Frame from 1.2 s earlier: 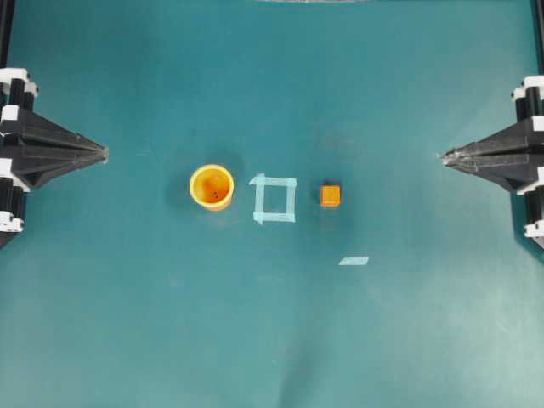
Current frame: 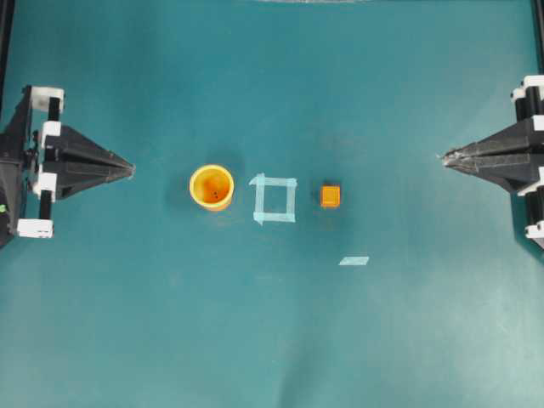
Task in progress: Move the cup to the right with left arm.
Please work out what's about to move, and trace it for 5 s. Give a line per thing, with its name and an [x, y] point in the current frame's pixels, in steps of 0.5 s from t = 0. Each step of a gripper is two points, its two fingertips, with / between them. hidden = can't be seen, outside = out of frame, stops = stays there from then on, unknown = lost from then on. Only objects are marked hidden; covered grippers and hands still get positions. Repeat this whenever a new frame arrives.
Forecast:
orange cup: [212, 188] [212, 188] [212, 188] [212, 188] [212, 188] [213, 188] [222, 190] [227, 190] [236, 188] [255, 184] [291, 180]
robot's left gripper: [132, 163]/[131, 175] [140, 141]/[139, 193] [160, 142]/[163, 197] [175, 155]/[178, 206] [193, 167]/[194, 218] [206, 169]/[207, 220] [223, 167]/[224, 218] [232, 168]/[233, 216] [235, 168]/[236, 211] [257, 162]/[259, 207] [293, 159]/[295, 204]

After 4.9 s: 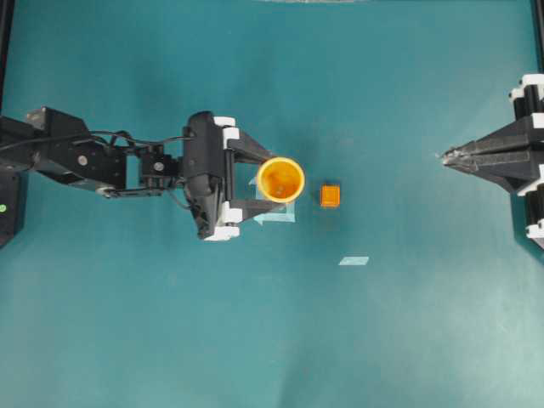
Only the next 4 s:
orange cup: [280, 180] [325, 178] [363, 178] [401, 179] [419, 178] [436, 178] stops
robot's left gripper: [282, 160]/[284, 204] [328, 158]/[330, 203] [371, 158]/[374, 203] [406, 159]/[409, 204] [436, 158]/[440, 203] [442, 158]/[445, 203] stops

